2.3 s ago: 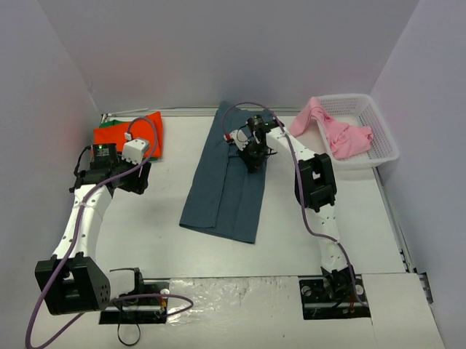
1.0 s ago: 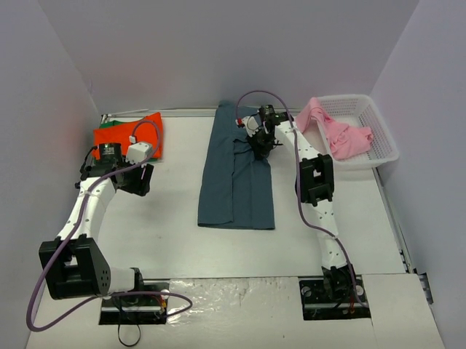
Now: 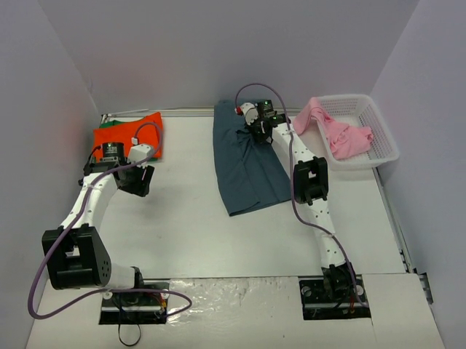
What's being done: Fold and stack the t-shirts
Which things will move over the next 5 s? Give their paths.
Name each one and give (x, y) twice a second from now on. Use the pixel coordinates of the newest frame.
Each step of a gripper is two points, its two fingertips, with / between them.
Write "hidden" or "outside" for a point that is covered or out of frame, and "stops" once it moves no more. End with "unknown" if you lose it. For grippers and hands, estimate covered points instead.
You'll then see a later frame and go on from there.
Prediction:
left gripper: (144, 196)/(134, 193) (146, 196)/(135, 193) (151, 196)/(141, 191) (186, 207)/(179, 197) (204, 216)/(200, 204) (223, 224)/(221, 212) (222, 227)/(221, 214) (220, 230)/(220, 216) (220, 229)/(220, 217) (220, 225)/(220, 219) (218, 222)/(218, 219)
right gripper: (258, 142)/(261, 142) (262, 148)/(266, 149) (264, 144)/(273, 150) (282, 163)/(292, 173) (289, 175)/(295, 188) (295, 187)/(298, 203) stops

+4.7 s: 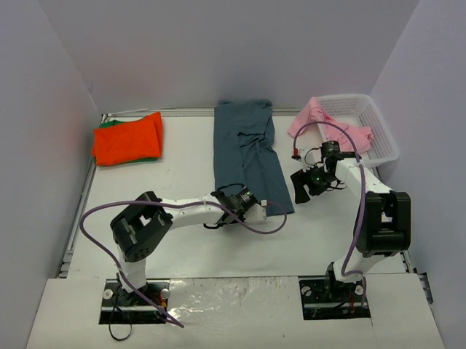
left gripper: (221, 222)/(221, 220) (216, 222)/(216, 219) (209, 218)/(208, 216) (213, 216)/(211, 215) (216, 220)/(213, 218) stops
right gripper: (296, 188)/(299, 204) (296, 188)/(299, 203) (290, 189)/(292, 203) (278, 207)/(282, 220) (280, 213)/(288, 225) (276, 215)/(285, 225) (272, 218)/(279, 230) (273, 221)/(281, 232) (274, 220)/(281, 229) (276, 221)/(280, 226) (276, 215)/(278, 217)

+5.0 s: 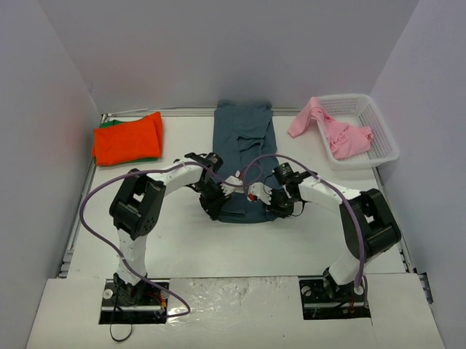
dark blue t-shirt: (245, 165) (245, 166) (245, 167) (244, 170) (240, 174) (237, 178) (237, 175) (237, 173) (237, 170) (238, 166) (238, 165)
left gripper: (215, 220)/(213, 218) (214, 220)/(211, 218) (210, 220)/(208, 219) (207, 225)/(205, 224) (204, 231)/(202, 230) (202, 236)/(200, 234) (202, 230)/(200, 229) (202, 224)/(200, 222) (203, 206)/(201, 205) (206, 191)/(204, 190) (204, 180)/(202, 178)
right gripper: (276, 214)/(278, 217) (279, 217)/(281, 219) (279, 219)/(281, 221) (279, 220)/(281, 221) (277, 222)/(279, 223) (275, 223)/(278, 225) (271, 213)/(273, 215) (267, 203)/(270, 204) (269, 188)/(272, 189) (269, 172)/(272, 173) (268, 163)/(271, 165)

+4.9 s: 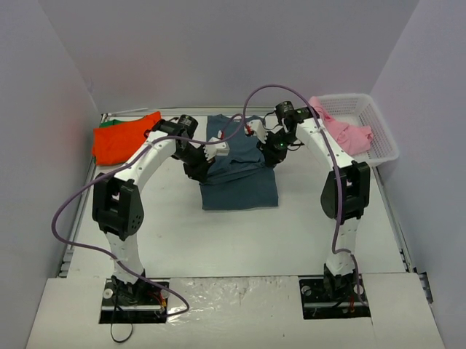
left gripper: (204, 182)/(202, 180) (205, 174)/(202, 172) (207, 172)/(205, 170) (208, 172)/(206, 170) (210, 170)/(203, 168) (206, 164)/(196, 162) (199, 172)/(191, 169) (196, 203)/(194, 193) (197, 208)/(196, 198) (198, 212)/(197, 202) (200, 212)/(200, 205)
right gripper: (268, 165)/(271, 167) (268, 159)/(271, 160) (269, 159)/(272, 160) (267, 159)/(270, 161) (264, 157)/(271, 160) (264, 149)/(274, 154) (267, 150)/(277, 157) (272, 170)/(279, 180) (273, 175)/(281, 185) stops

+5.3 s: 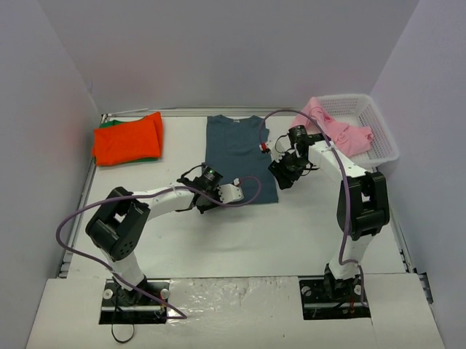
dark blue t-shirt: (239, 162) (238, 166) (236, 168) (235, 169) (234, 169) (234, 169) (234, 169) (238, 172) (242, 182) (239, 187) (238, 184)
left gripper: (202, 212)/(201, 207) (201, 211)/(200, 209) (203, 212)/(202, 210) (205, 214)/(203, 212) (205, 215)/(202, 214) (204, 215)/(202, 213) (204, 215)/(202, 214) (202, 213)/(200, 211) (199, 217)/(197, 216) (199, 220)/(197, 219) (198, 208)/(196, 206)
right gripper: (275, 178)/(282, 188) (276, 183)/(282, 194) (275, 196)/(280, 207) (270, 203)/(276, 214) (266, 203)/(271, 213) (265, 204)/(269, 211) (266, 202)/(269, 205) (271, 206)/(274, 209) (276, 213)/(278, 215) (277, 215)/(279, 217) (275, 198)/(277, 200)

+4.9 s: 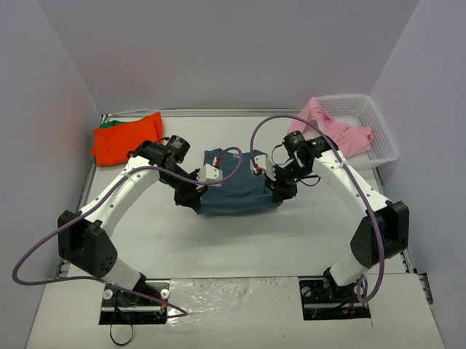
dark blue t-shirt: (237, 184) (238, 183) (237, 180) (238, 177) (236, 173) stops
left gripper: (198, 209)/(196, 208) (199, 197)/(197, 196) (200, 181)/(198, 179) (202, 167)/(199, 166) (200, 161)/(197, 159) (202, 159)/(191, 161) (188, 151)/(179, 158) (167, 169)/(157, 170) (156, 175)/(146, 174) (156, 177)/(146, 176) (162, 180)/(151, 181)
right gripper: (275, 201)/(277, 203) (273, 186)/(275, 188) (269, 172)/(271, 173) (266, 159)/(269, 160) (261, 152)/(264, 153) (257, 148)/(266, 154) (253, 144)/(268, 153) (219, 178)/(222, 187) (199, 195)/(195, 206) (195, 198)/(191, 205) (195, 195)/(192, 200)

